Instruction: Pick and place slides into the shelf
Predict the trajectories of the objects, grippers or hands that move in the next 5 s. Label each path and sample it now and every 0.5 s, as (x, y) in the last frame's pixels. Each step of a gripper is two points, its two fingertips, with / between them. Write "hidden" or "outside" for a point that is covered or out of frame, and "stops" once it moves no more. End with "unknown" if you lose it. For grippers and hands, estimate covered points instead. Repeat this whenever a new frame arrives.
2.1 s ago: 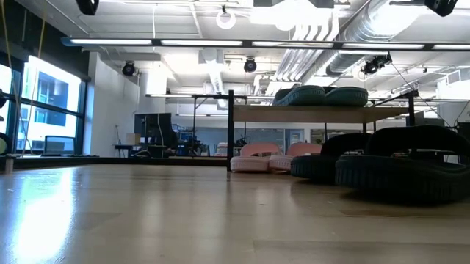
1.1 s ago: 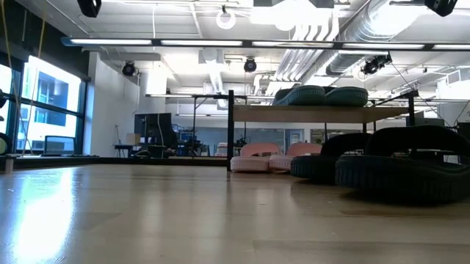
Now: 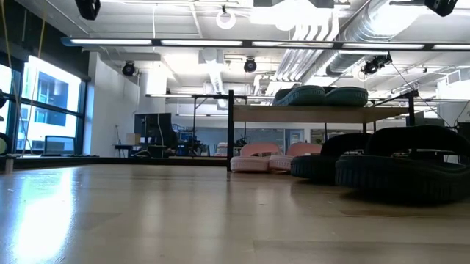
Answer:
robot's right gripper: outside outside outside outside outside outside outside outside (359, 58)/(359, 58) (381, 113)/(385, 112) (368, 142)/(374, 136)

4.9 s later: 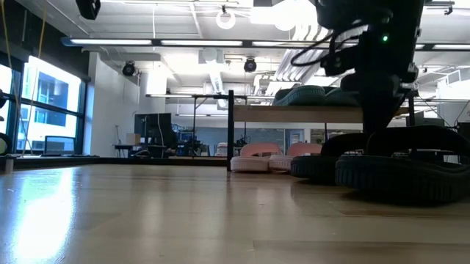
black slide sandal: (344, 159) (351, 159) (357, 152) (360, 146) (351, 151) (346, 155) (340, 158) (336, 158) stops
robot's right gripper: (371, 139)/(378, 133) (369, 142)/(373, 136) (374, 131)/(374, 130) (367, 118)/(367, 118) (382, 140)/(382, 140) (365, 146)/(365, 146) (345, 149)/(345, 149) (341, 149)/(341, 149) (342, 151)/(345, 146) (346, 150)/(352, 141) (349, 141)/(356, 133)

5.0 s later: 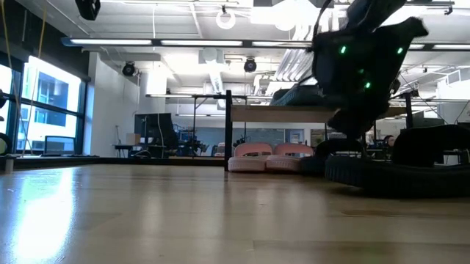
black slide sandal: (410, 164) (410, 164) (410, 164) (410, 164) (410, 164) (410, 164) (410, 164) (403, 157) (384, 138) (357, 107) hidden
robot's right gripper: (350, 140)/(356, 132) (349, 44)/(356, 52) outside (420, 11)/(432, 16) (447, 94)/(453, 89) (436, 107)/(453, 97) (441, 131)/outside (443, 144)/(467, 126) (459, 140)/(461, 138) (383, 113)/(383, 113) (283, 25)/(283, 25)

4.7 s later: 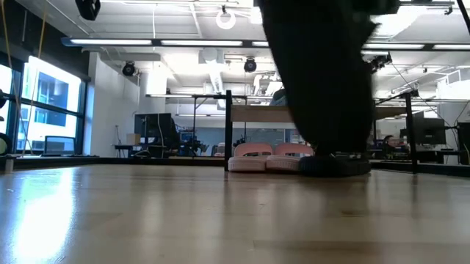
black slide sandal: (322, 66) hidden hidden hidden (434, 82) (438, 144) (416, 150) (394, 156) (386, 158) stops
robot's right gripper: (341, 84)/(341, 84) outside outside outside (429, 82)/(429, 82) (426, 133)/(426, 133) (393, 142)/(393, 142) (381, 149)/(381, 149) (375, 149)/(375, 149) (375, 154)/(376, 147) (378, 155)/(379, 147)

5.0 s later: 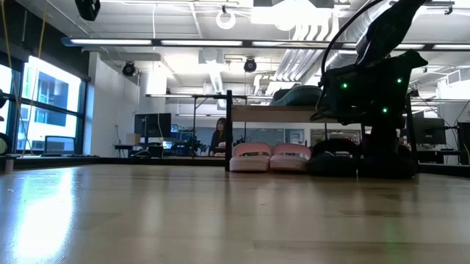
robot's right gripper: (378, 155)/(379, 147) (372, 150)/(374, 142) (369, 133)/(370, 125) (377, 83)/(378, 82) (391, 81)/(391, 81) (414, 145)/(414, 145) (396, 157)/(396, 157) (395, 175)/(395, 175) (413, 171)/(413, 171) (412, 167)/(412, 167) (409, 165)/(409, 165)

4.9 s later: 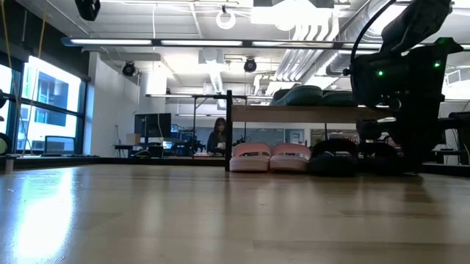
robot's right gripper: (409, 165)/(409, 165) (407, 167)/(407, 167) (387, 151)/(387, 151) (326, 100)/(326, 100) (342, 136)/(342, 136) (325, 151)/(325, 151) (324, 166)/(324, 166) (344, 165)/(344, 165) (353, 164)/(353, 164) (354, 164)/(354, 164) (359, 160)/(359, 160)

